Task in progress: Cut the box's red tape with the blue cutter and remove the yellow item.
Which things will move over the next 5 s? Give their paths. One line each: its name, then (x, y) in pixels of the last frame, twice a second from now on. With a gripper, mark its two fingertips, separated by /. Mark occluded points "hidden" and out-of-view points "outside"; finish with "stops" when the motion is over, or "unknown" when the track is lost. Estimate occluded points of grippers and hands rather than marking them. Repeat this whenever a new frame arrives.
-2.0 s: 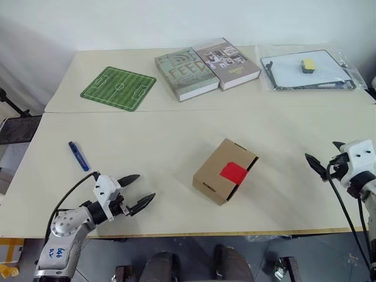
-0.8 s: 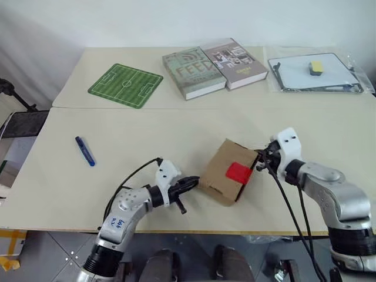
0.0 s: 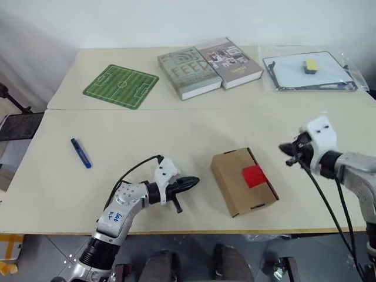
cardboard box with red tape: (244, 182) (240, 179) (240, 169) (240, 169) (237, 172) (238, 177) stops
left gripper: (199, 179)/(199, 181) (215, 182)/(215, 185) (183, 167)/(183, 169) (198, 152)/(198, 154) (206, 156)/(206, 159) (201, 157)/(201, 159) (172, 139)/(181, 144) (108, 119)/(137, 126) (63, 142)/(98, 137) (67, 166)/(97, 154) (72, 165)/(92, 156)
right gripper: (278, 147)/(279, 145) (231, 145)/(232, 143) (279, 126)/(280, 124) (270, 175)/(271, 173) (263, 190)/(263, 188) (277, 190)/(277, 188) (280, 165)/(286, 155) (244, 135)/(257, 114) (229, 130)/(240, 109) stops

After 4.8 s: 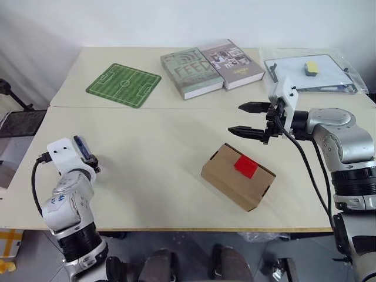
cardboard box with red tape: (239, 177) (237, 177) (236, 177) (236, 177) (236, 177) (235, 177) (234, 177) (234, 177) (234, 177) (233, 177) (231, 176)
blue cutter: (85, 151) (82, 150) (96, 152) (129, 170) (150, 195) (156, 201) (157, 201) (158, 200) (158, 199) (163, 185) (170, 152)
left gripper: (70, 169)/(95, 156) (76, 160)/(88, 154) (93, 159)/(97, 159) (122, 176)/(125, 179) (140, 197)/(143, 203) (146, 201)/(148, 207) (146, 201)/(149, 207) (147, 200)/(149, 207) (148, 200)/(150, 206) (152, 186)/(155, 192) (158, 156)/(161, 161)
right gripper: (227, 129)/(238, 107) (228, 129)/(238, 108) (226, 130)/(235, 108) (210, 149)/(215, 123) (182, 187)/(179, 156) (173, 195)/(170, 180) (172, 194)/(171, 190) (166, 197)/(164, 193) (158, 199)/(157, 195) (157, 182)/(157, 179) (170, 147)/(170, 144)

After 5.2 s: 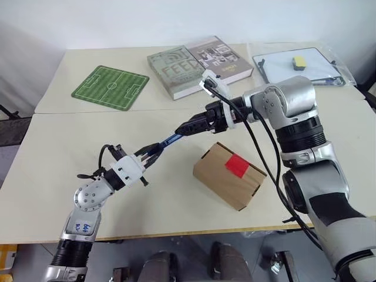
cardboard box with red tape: (230, 176) (230, 176) (230, 176) (230, 176) (232, 176) (235, 176) (236, 176) (239, 176) (239, 176) (243, 177) (244, 177)
blue cutter: (173, 139) (176, 139) (180, 139) (180, 137) (189, 119) (222, 103) (263, 116) (263, 138) (263, 145) (270, 152) (269, 152)
left gripper: (160, 143)/(164, 148) (163, 144)/(167, 148) (166, 145)/(170, 150) (160, 140)/(169, 150) (151, 141)/(170, 162) (180, 155)/(195, 173) (221, 158)/(229, 171) (227, 167)/(227, 170) (230, 167)/(230, 169) (231, 167)/(231, 169) (236, 166)/(237, 169)
right gripper: (176, 133)/(175, 130) (174, 138)/(174, 135) (176, 141)/(175, 138) (179, 137)/(178, 134) (196, 116)/(195, 112) (230, 101)/(230, 97) (273, 116)/(273, 112) (269, 137)/(270, 133) (267, 145)/(269, 140) (275, 152)/(276, 147) (273, 150)/(274, 146)

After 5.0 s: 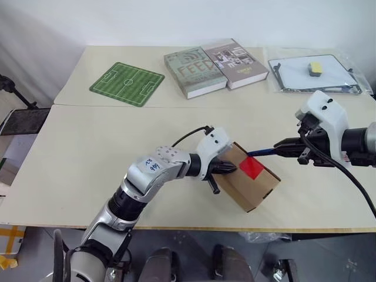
cardboard box with red tape: (244, 177) (244, 177) (244, 177) (243, 176) (243, 173) (245, 174) (243, 172) (231, 165) stops
blue cutter: (269, 152) (280, 146) (293, 138) (304, 135) (298, 160) hidden hidden hidden hidden hidden hidden
left gripper: (236, 166)/(237, 169) (237, 167)/(238, 169) (237, 167)/(238, 170) (236, 165)/(236, 167) (231, 157)/(231, 160) (212, 181)/(212, 184) (219, 171)/(219, 173) (210, 158)/(210, 160) (214, 149)/(214, 151) (223, 143)/(224, 145) (226, 154)/(226, 156)
right gripper: (273, 150)/(274, 146) (287, 145)/(289, 141) (304, 137)/(305, 132) (313, 134)/(318, 131) (303, 157)/(314, 156) (274, 154)/(281, 148) (254, 157)/(255, 155) (249, 155)/(249, 153) (250, 160)/(255, 152) (248, 170)/(263, 149) (255, 179)/(267, 155)

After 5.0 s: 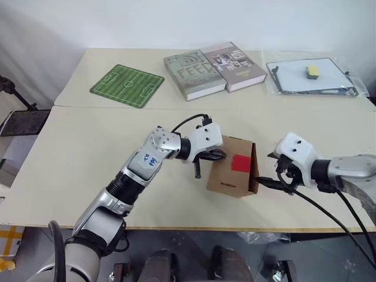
cardboard box with red tape: (232, 166) (236, 168) (237, 169) (237, 169) (235, 168) (231, 167) (233, 167) (230, 167) (231, 167) (239, 164) (250, 156)
left gripper: (226, 154)/(226, 156) (220, 156)/(220, 159) (218, 157)/(218, 159) (219, 157)/(220, 159) (219, 157)/(219, 159) (218, 159)/(218, 161) (216, 163)/(217, 166) (215, 163)/(215, 165) (220, 162)/(220, 164) (223, 159)/(223, 161) (219, 151)/(219, 153)
right gripper: (255, 179)/(267, 155) (258, 197)/(267, 173) (266, 203)/(274, 179) (269, 202)/(279, 179) (260, 185)/(274, 172) (246, 177)/(249, 176) (253, 179)/(256, 178) (246, 174)/(250, 173) (243, 175)/(246, 175) (255, 175)/(256, 173) (270, 163)/(271, 161)

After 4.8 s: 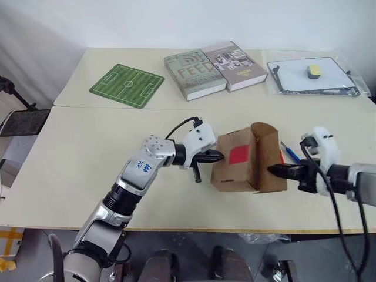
cardboard box with red tape: (248, 160) (253, 151) (252, 151) (253, 152) (251, 155) (243, 158) (241, 158) (245, 157) (250, 156) (251, 155) (254, 156)
blue cutter: (296, 159) (303, 166) (305, 167) (306, 168) (305, 165) (303, 161) hidden (303, 161) (305, 165) (306, 167) (309, 169)
yellow lemon: hidden (247, 164) (244, 164) (239, 163) (230, 163) (220, 163) (219, 162) (228, 162) (237, 161) (235, 160) (226, 161)
left gripper: (224, 155)/(224, 157) (212, 145)/(212, 147) (230, 147)/(230, 149) (233, 149)/(233, 151) (215, 152)/(215, 154) (202, 157)/(202, 159) (198, 146)/(198, 148) (215, 126)/(215, 129) (238, 137)/(238, 139) (222, 151)/(223, 153) (202, 169)/(203, 171)
right gripper: (267, 169)/(269, 167) (274, 153)/(276, 152) (269, 151)/(270, 150) (272, 150)/(273, 149) (279, 155)/(280, 153) (272, 163)/(274, 161) (270, 163)/(271, 161) (272, 159)/(274, 157) (274, 155)/(275, 154) (277, 153)/(278, 151) (288, 158)/(289, 156)

